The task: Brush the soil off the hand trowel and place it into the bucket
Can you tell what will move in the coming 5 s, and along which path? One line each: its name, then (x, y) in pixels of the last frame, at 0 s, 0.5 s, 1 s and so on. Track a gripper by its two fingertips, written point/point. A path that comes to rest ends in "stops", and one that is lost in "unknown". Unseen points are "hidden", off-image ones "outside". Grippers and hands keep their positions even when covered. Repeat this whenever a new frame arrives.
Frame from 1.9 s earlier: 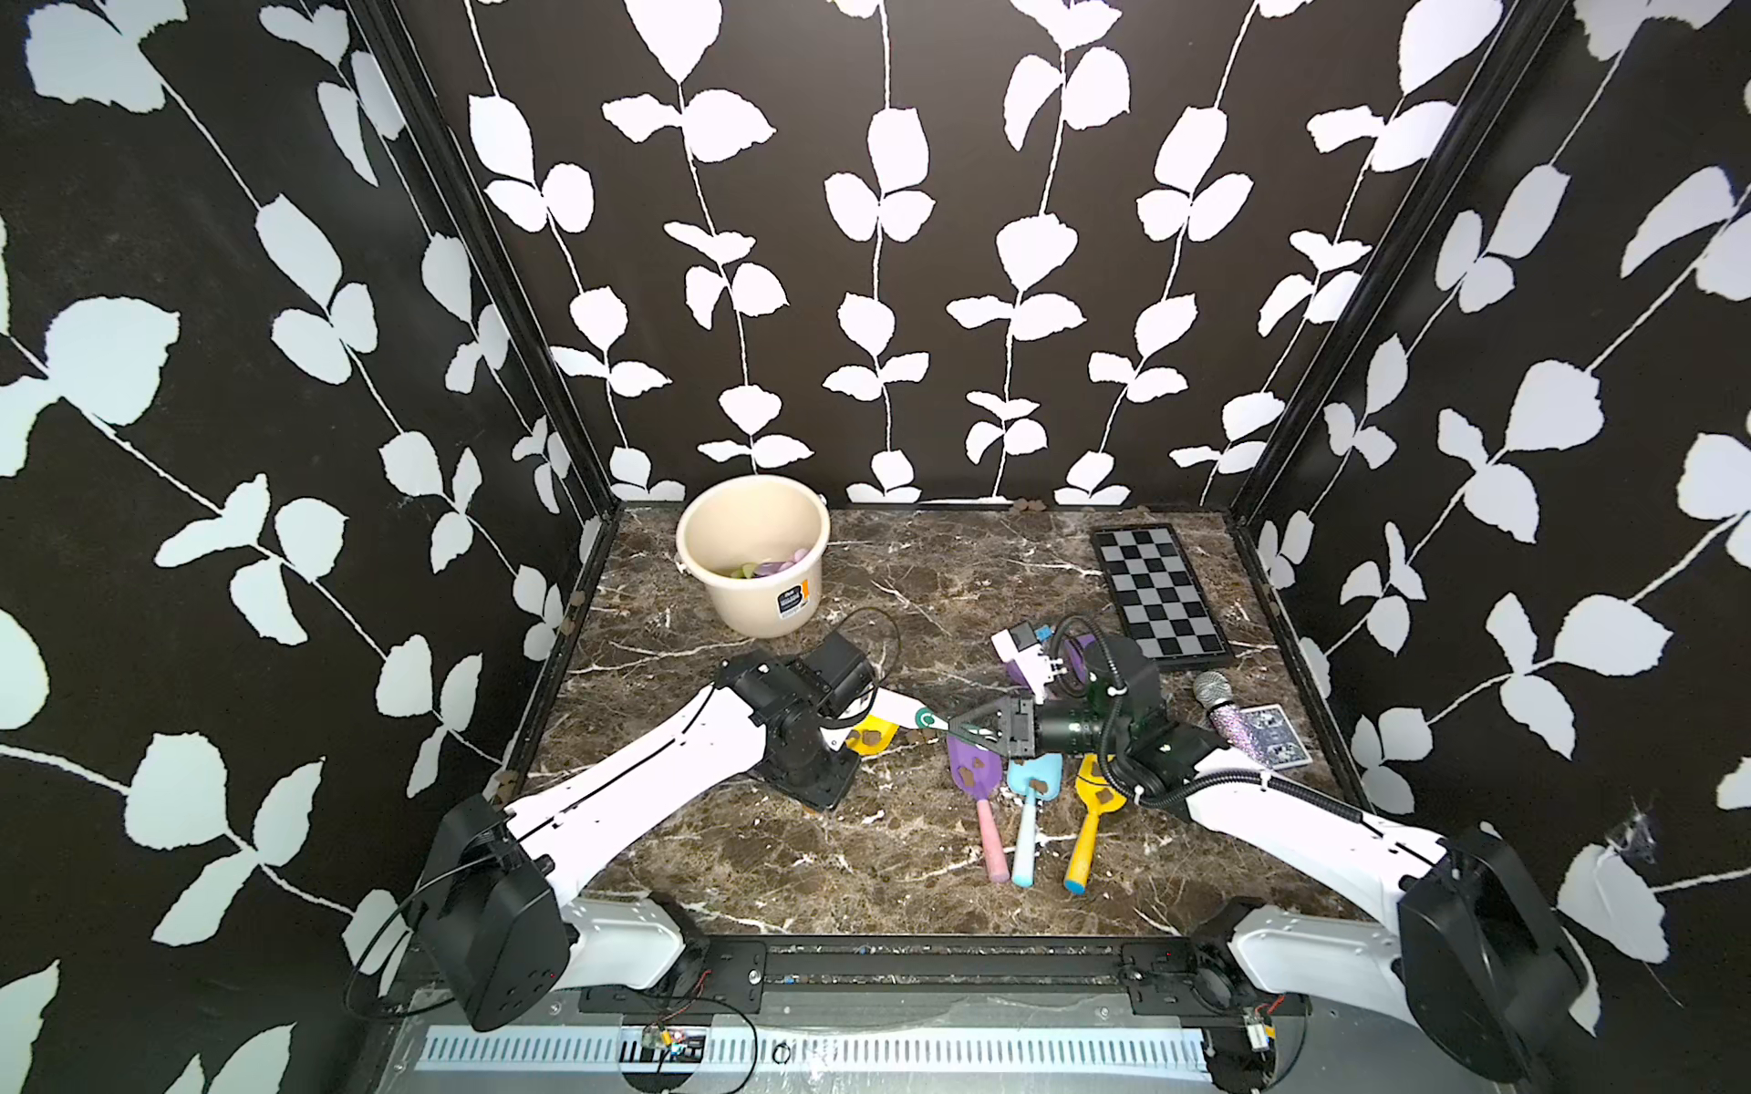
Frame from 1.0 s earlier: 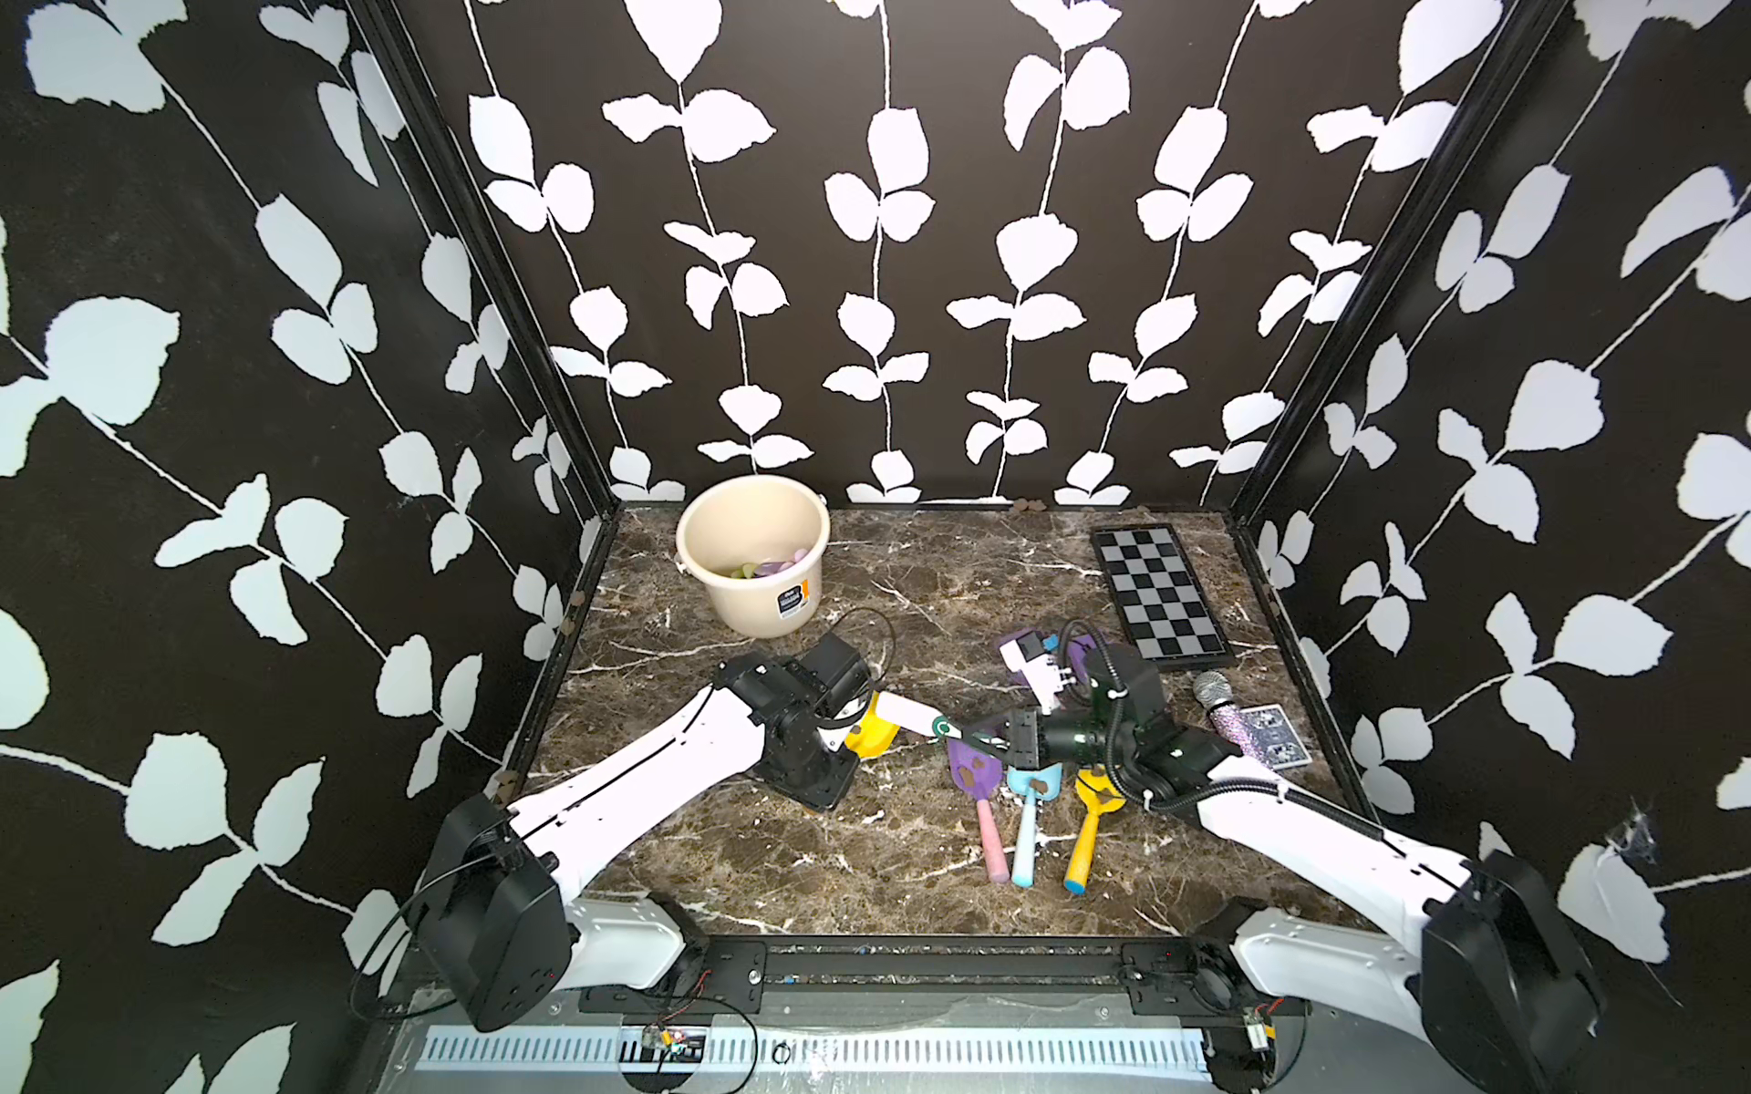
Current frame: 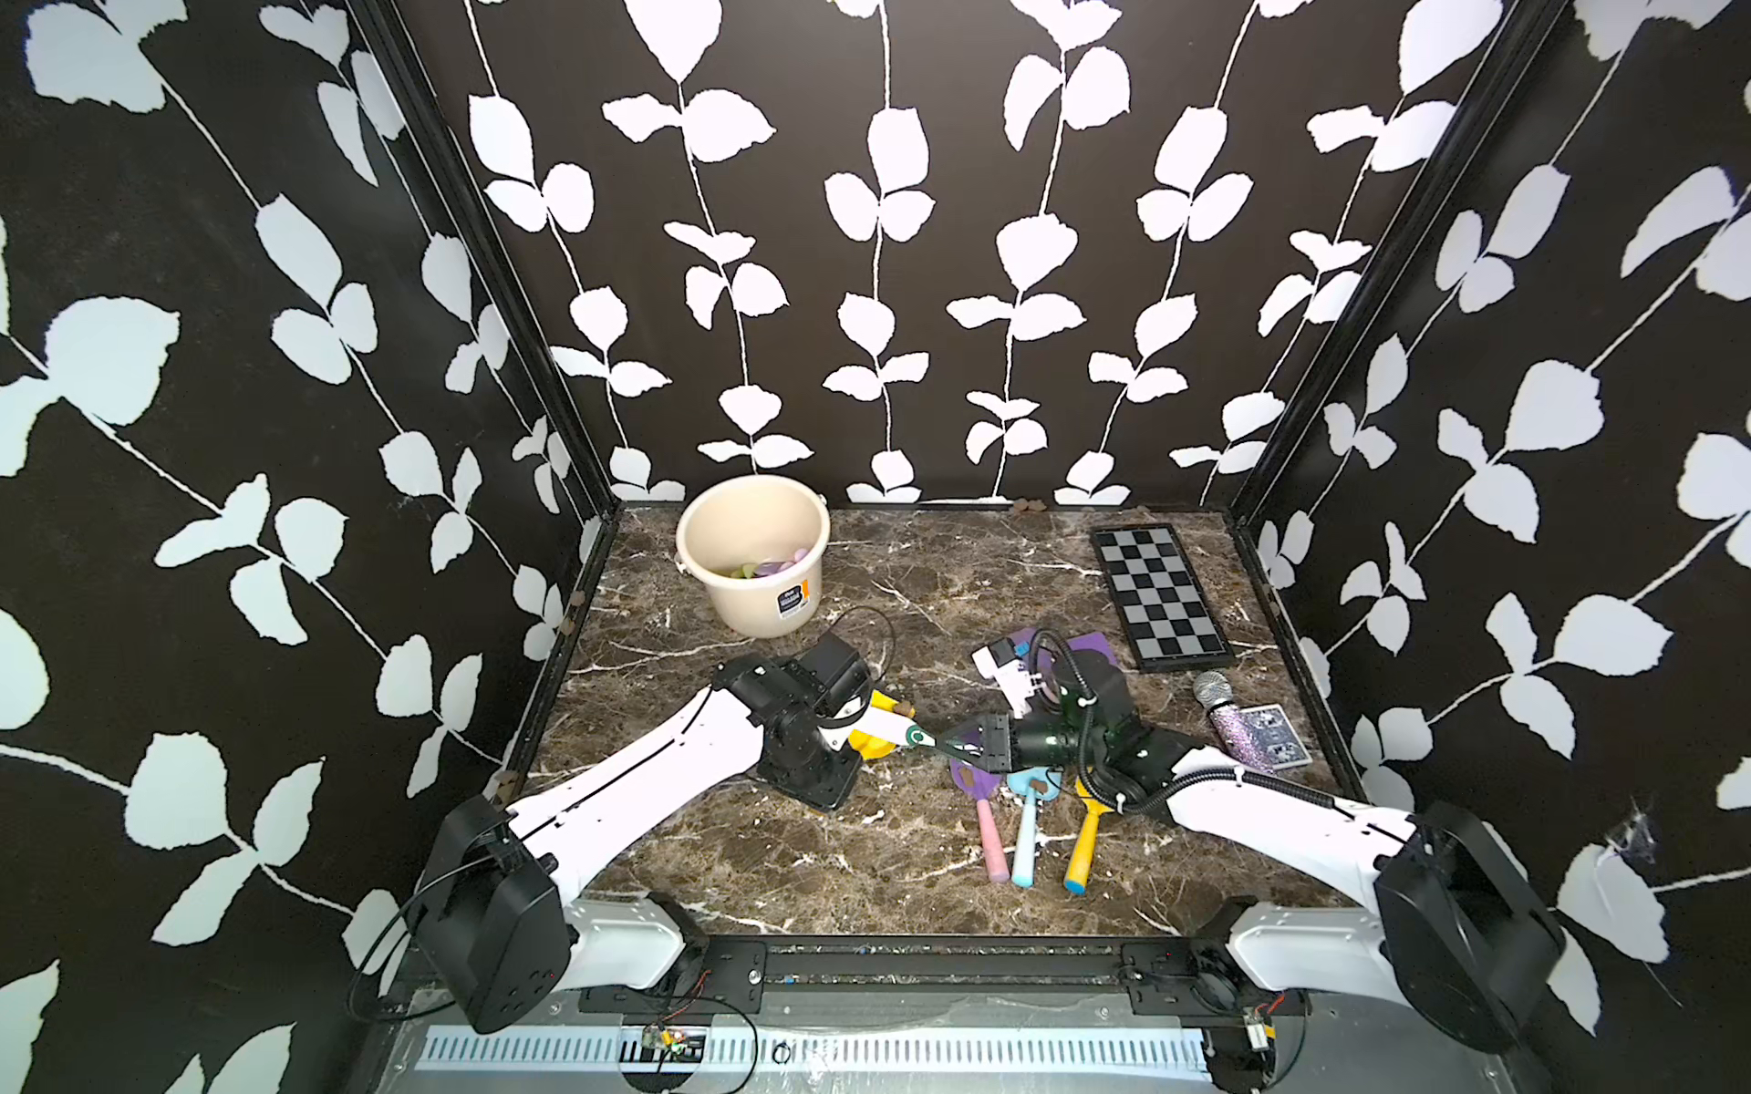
white and green brush: (922, 738) (966, 708) (930, 725) (980, 689) (955, 712) (930, 736) (934, 681) (925, 702) (922, 684) (938, 671) (914, 687)
yellow trowel with orange handle: (856, 752) (859, 752) (862, 741) (865, 728) (862, 715) (859, 703) (847, 697) (845, 697) stops
robot's left gripper: (828, 796)/(841, 801) (827, 798)/(840, 803) (838, 786)/(851, 791) (835, 772)/(848, 778) (840, 730)/(854, 734) (835, 749)/(850, 751) (828, 756)/(843, 757) stops
robot's right gripper: (939, 742)/(941, 742) (978, 715)/(981, 715) (944, 729)/(946, 729) (991, 700)/(994, 700) (985, 717)/(988, 712) (938, 747)/(938, 742) (930, 702)/(930, 697) (942, 717)/(942, 713) (938, 704)/(938, 700) (973, 670)/(977, 665) (916, 708)/(919, 706)

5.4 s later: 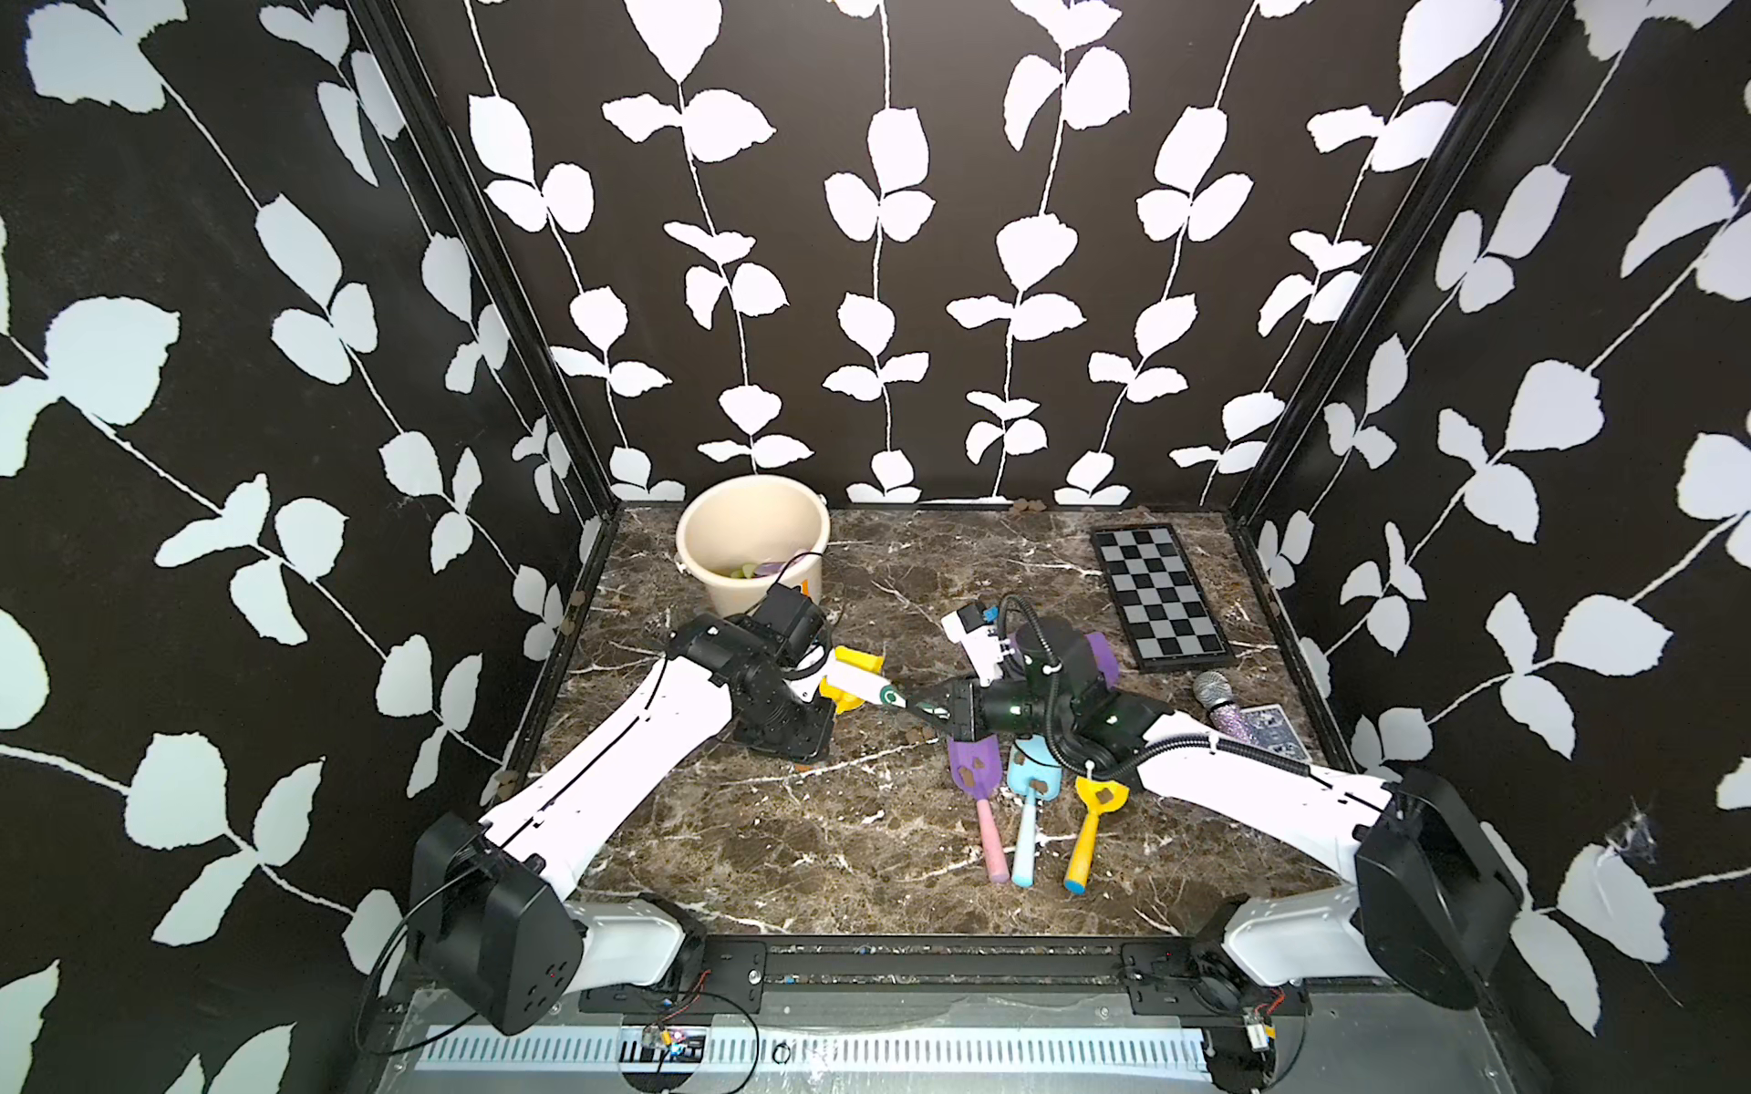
white and green brush: (895, 700) (911, 676) (908, 692) (990, 654) (996, 668) (999, 673) (1009, 673) (1034, 673) (1065, 673) stops
yellow trowel with orange handle: (829, 703) (832, 706) (829, 703) (859, 555) (800, 514) (793, 539) hidden hidden (766, 569) stops
robot's left gripper: (811, 752)/(825, 755) (809, 752)/(823, 755) (806, 749)/(820, 752) (845, 613)/(859, 611) (808, 549)/(815, 537) (819, 551)/(822, 538) (810, 545)/(818, 511) (899, 598)/(932, 582) (966, 764)/(1009, 763) (958, 830)/(1003, 837) (954, 841)/(990, 847)
robot's right gripper: (911, 703)/(914, 703) (924, 680)/(926, 680) (923, 695)/(926, 695) (995, 659)/(998, 660) (1001, 674)/(1004, 674) (1003, 680)/(1006, 680) (1006, 683)/(1009, 684) (1040, 678)/(1044, 679) (1067, 677)/(1071, 679) stops

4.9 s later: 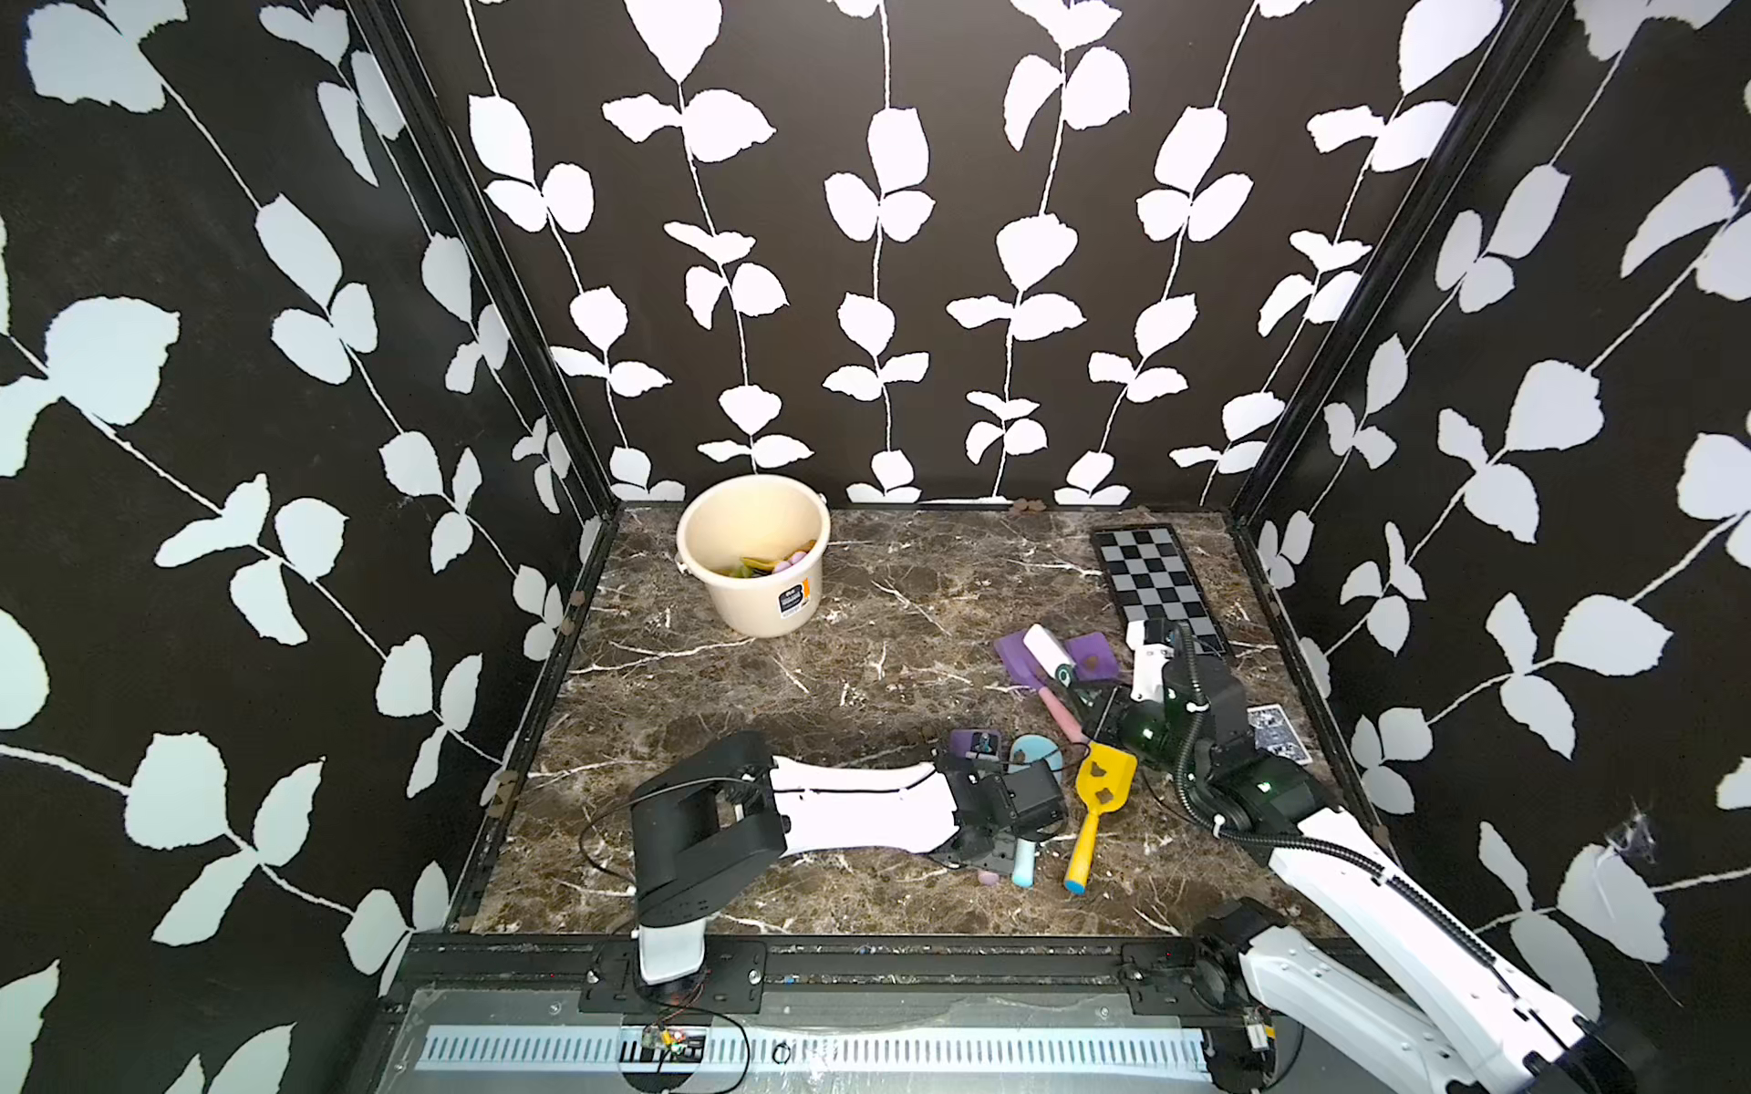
white and green brush: (1067, 681) (1055, 680) (1042, 679) (976, 700) (929, 761) (933, 788) (928, 774) (931, 763) (951, 761) (938, 765) (977, 730)
purple trowel with pink handle: (977, 796) (964, 784) (952, 773) (896, 788) (862, 796) (865, 793) (866, 799) (867, 805) (867, 806) (867, 798) (882, 760)
robot's left gripper: (957, 839)/(995, 845) (934, 858)/(960, 863) (943, 858)/(959, 862) (843, 867)/(860, 871) (826, 874)/(843, 879) (840, 872)/(857, 876) (843, 876)/(859, 879) (848, 869)/(864, 871) (844, 872)/(860, 875) (848, 860)/(864, 863) (852, 845)/(867, 850)
robot's right gripper: (1072, 685)/(1076, 686) (1070, 686)/(1075, 687) (1064, 686)/(1068, 688) (995, 686)/(998, 686) (946, 778)/(947, 777) (952, 791)/(954, 790) (965, 773)/(967, 772) (947, 775)/(949, 774) (978, 757)/(981, 756) (952, 780)/(954, 779) (995, 733)/(998, 732)

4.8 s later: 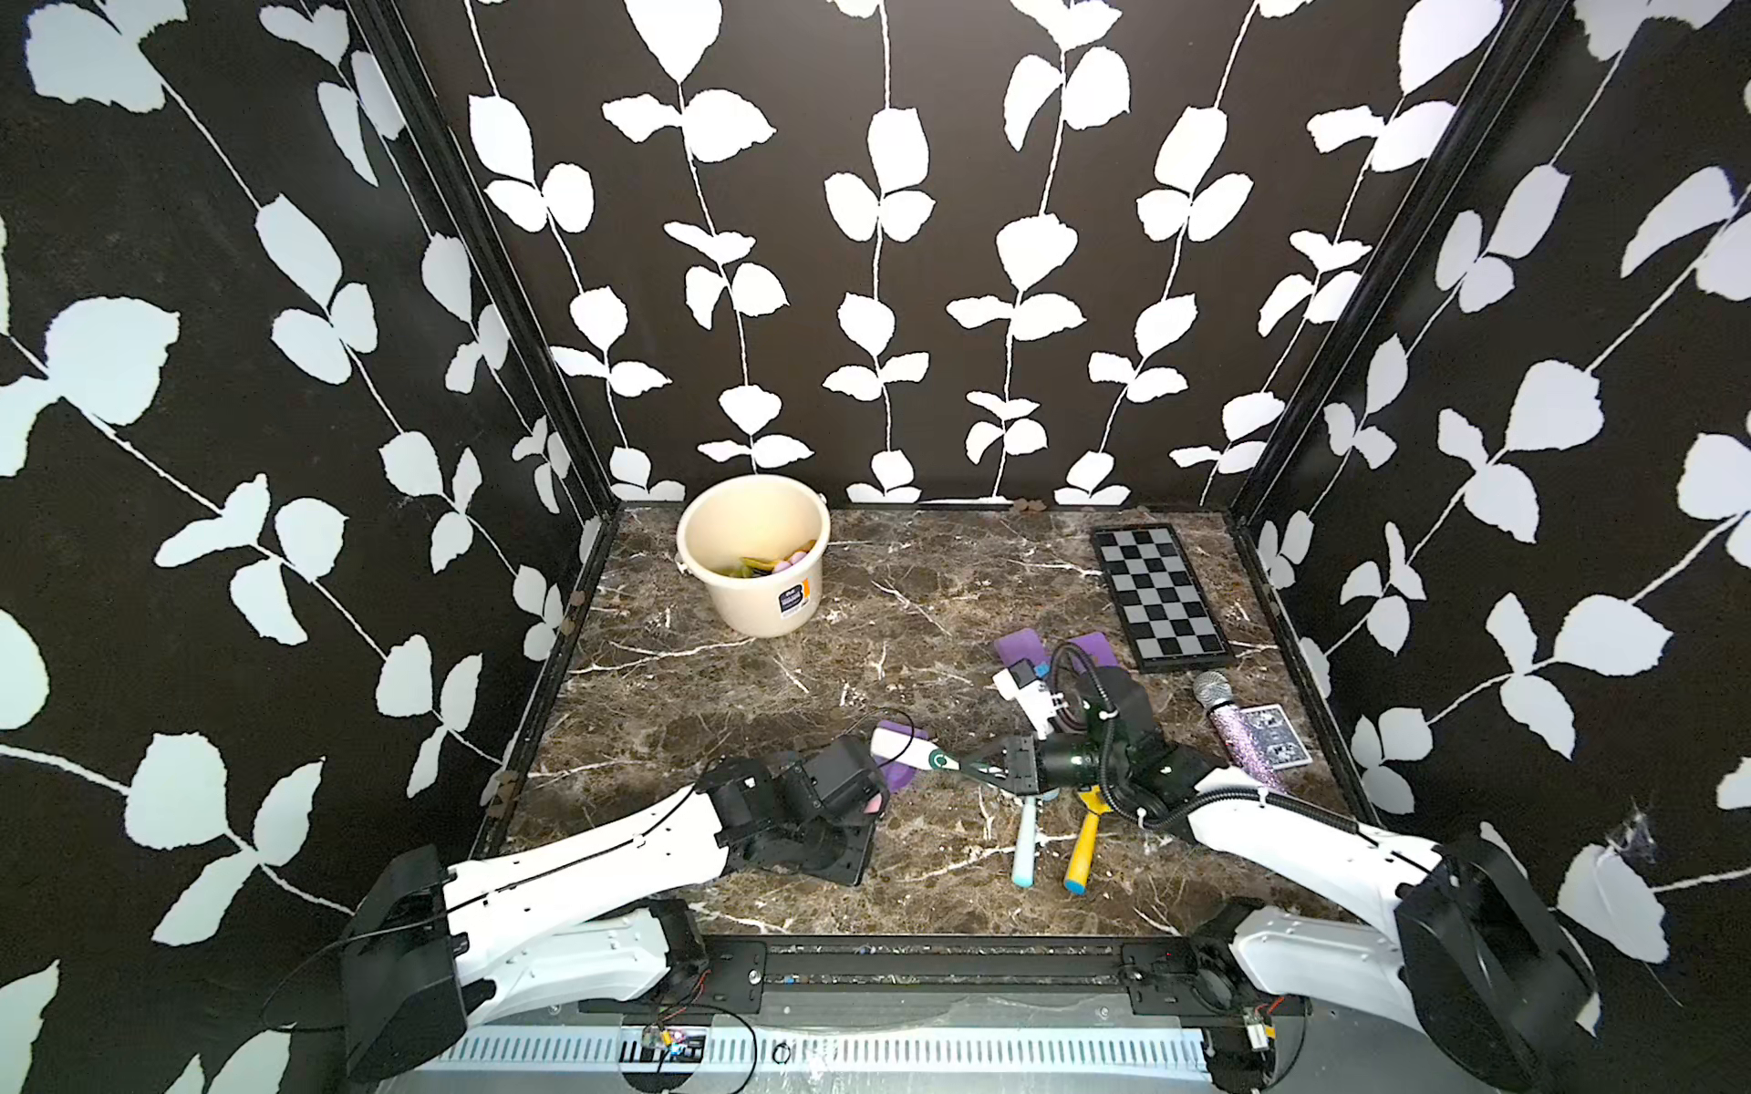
white and green brush: (944, 763) (1026, 681) (968, 747) (933, 742) (947, 722) (915, 744) (933, 690) (970, 658) (977, 663) (985, 668) (993, 671)
purple trowel with pink handle: (875, 788) (892, 719) (873, 728) (865, 748) (853, 741) (848, 729) (847, 706) (824, 607) (771, 521) (779, 524) (780, 536)
robot's left gripper: (849, 856)/(865, 859) (857, 788)/(873, 793) (829, 788)/(845, 794) (821, 807)/(837, 813) (805, 799)/(821, 804) (807, 796)/(823, 800) (807, 792)/(823, 795) (839, 656)/(854, 653) (808, 559)/(814, 545) (826, 548)/(827, 533) (827, 537)/(825, 517)
robot's right gripper: (964, 764)/(966, 764) (1036, 702)/(1040, 699) (969, 761)/(970, 755) (936, 765)/(935, 760) (970, 735)/(970, 731) (915, 762)/(913, 759) (948, 703)/(948, 698) (975, 690)/(980, 686) (973, 685)/(978, 683) (981, 689)/(987, 687) (991, 692)/(996, 690)

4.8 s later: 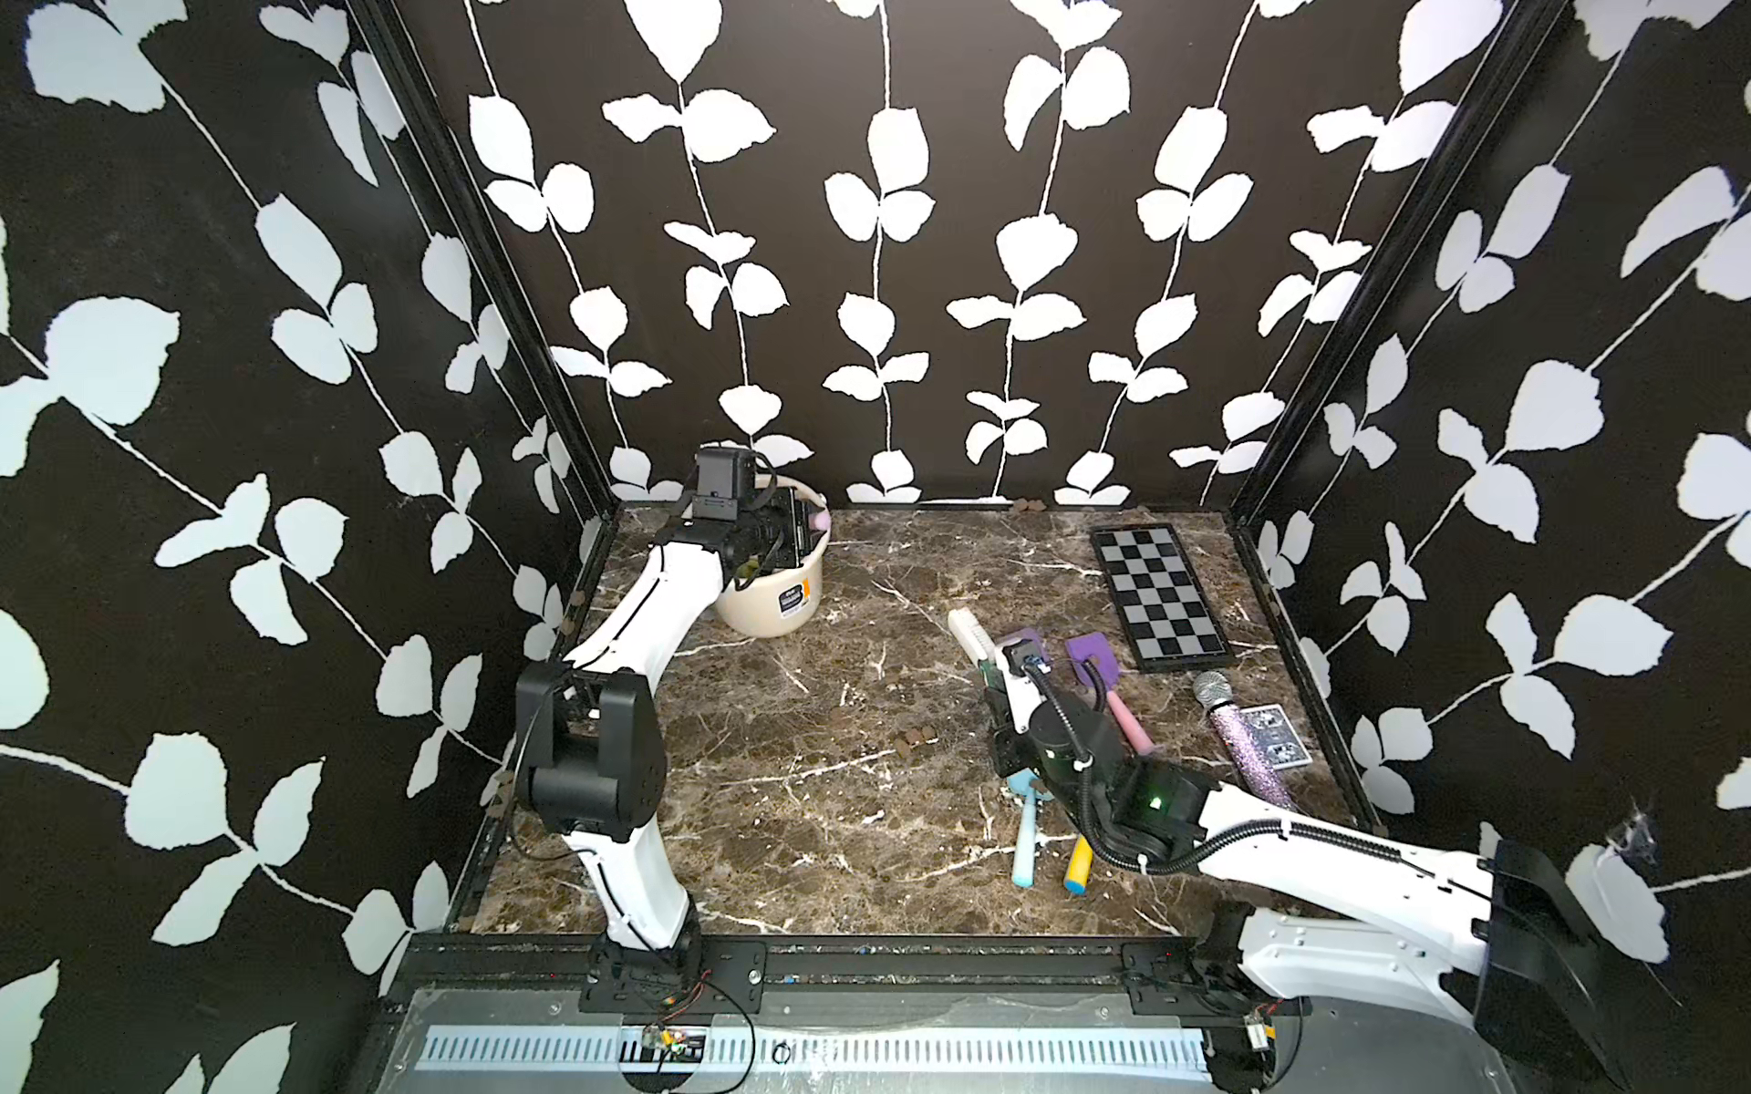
white and green brush: (990, 670) (996, 673) (1034, 651) (1122, 662) (1176, 678) (1189, 686) (1193, 686) (1193, 686) (1191, 688) (1190, 689) (1155, 671)
robot's left gripper: (825, 529)/(824, 515) (816, 527)/(814, 492) (872, 525)/(895, 502) (991, 667)/(1027, 661) (1059, 702)/(1103, 697) (1040, 718)/(1097, 715) (1046, 726)/(1076, 725) (1042, 726)/(1073, 727) (1047, 729)/(1068, 730) (1054, 730)/(1069, 730) (1019, 697)/(1034, 698)
robot's right gripper: (987, 690)/(993, 688) (993, 692)/(999, 690) (1028, 667)/(1034, 667) (1113, 672)/(1117, 673) (1165, 689)/(1170, 691) (1178, 699)/(1183, 701) (1181, 700)/(1187, 702) (1181, 700)/(1186, 702) (1181, 701)/(1186, 703) (1178, 701)/(1184, 703) (1159, 689)/(1165, 690)

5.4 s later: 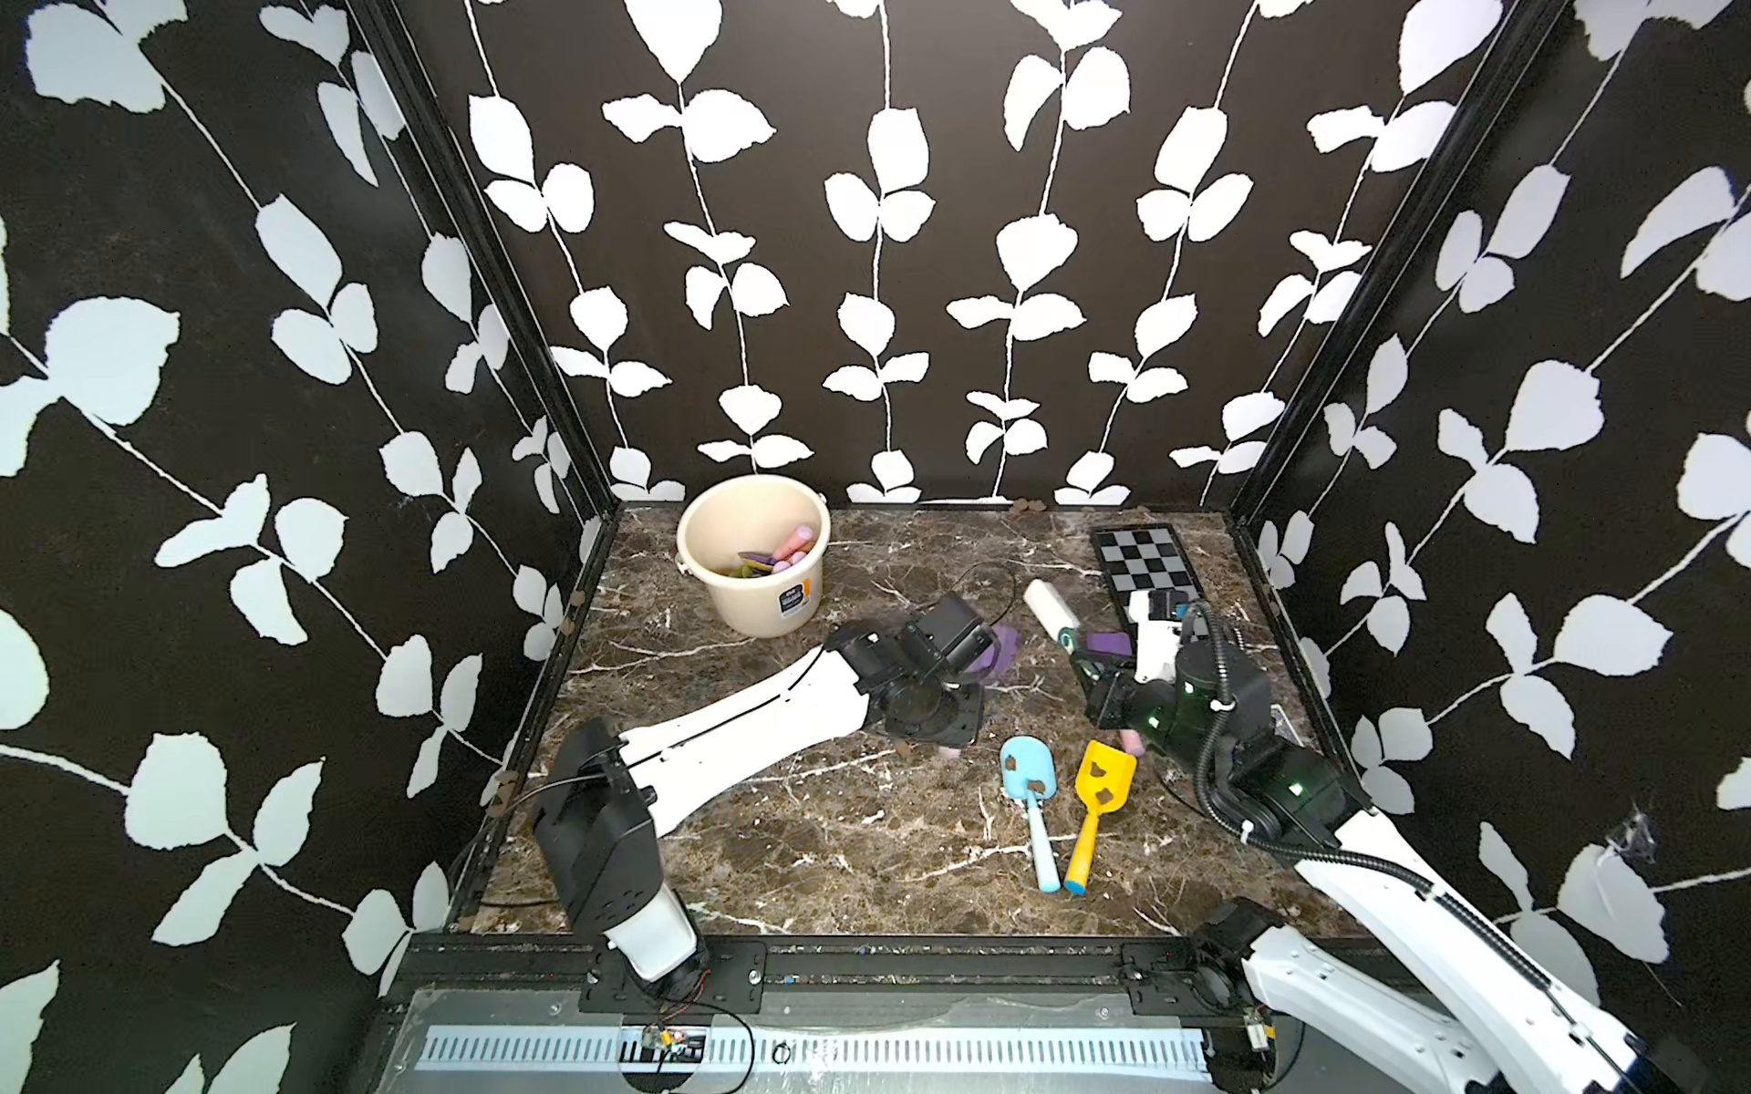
white and green brush: (1075, 643) (979, 700) (921, 764) (913, 799) (928, 777) (906, 807) (929, 785) (925, 777) (934, 761) (958, 745) (980, 733)
purple trowel with pink handle: (971, 678) (898, 749) (849, 811) (844, 817) (845, 818) (843, 815) (844, 817) (843, 818) (854, 802) (867, 756) (878, 714)
robot's left gripper: (952, 727)/(968, 729) (882, 792)/(898, 794) (827, 870)/(843, 870) (823, 868)/(839, 868) (823, 868)/(839, 867) (822, 865)/(838, 865) (824, 864)/(840, 865) (826, 863)/(842, 864) (830, 849)/(845, 851) (847, 796)/(862, 798) (850, 773)/(866, 774)
robot's right gripper: (1074, 654)/(1079, 655) (992, 702)/(994, 701) (944, 781)/(945, 781) (941, 806)/(943, 805) (947, 781)/(949, 781) (928, 809)/(930, 809) (941, 796)/(944, 795) (947, 784)/(949, 783) (940, 776)/(943, 776) (1004, 724)/(1007, 722) (986, 768)/(987, 761)

